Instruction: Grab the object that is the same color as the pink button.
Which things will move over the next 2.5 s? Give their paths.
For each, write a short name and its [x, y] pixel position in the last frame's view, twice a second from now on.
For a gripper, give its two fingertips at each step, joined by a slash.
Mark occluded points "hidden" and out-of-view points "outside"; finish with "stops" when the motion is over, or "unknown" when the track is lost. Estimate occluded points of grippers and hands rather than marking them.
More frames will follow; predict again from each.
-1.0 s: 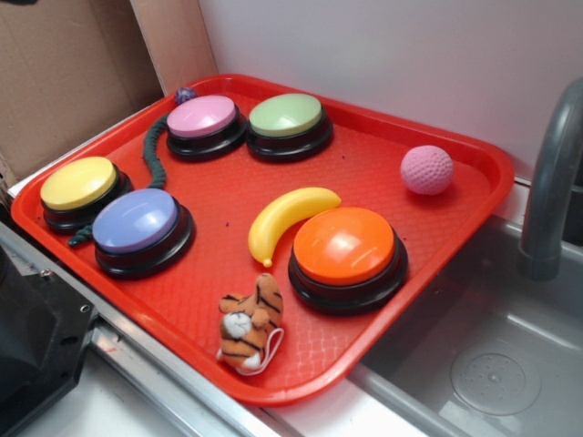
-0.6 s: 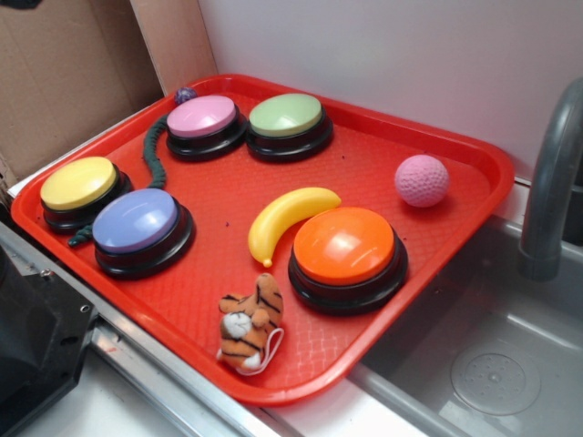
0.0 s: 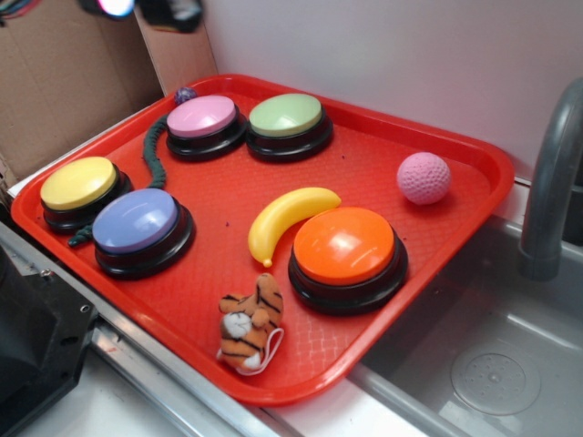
pink dimpled ball: [424, 178] [424, 178] [424, 178] [425, 179] [427, 180] [404, 170]
robot's right gripper: [134, 31]/[189, 40] [298, 107]/[362, 120] [364, 161]/[428, 181] [387, 183]/[449, 207] [403, 188]/[448, 205] [373, 167]/[407, 182]

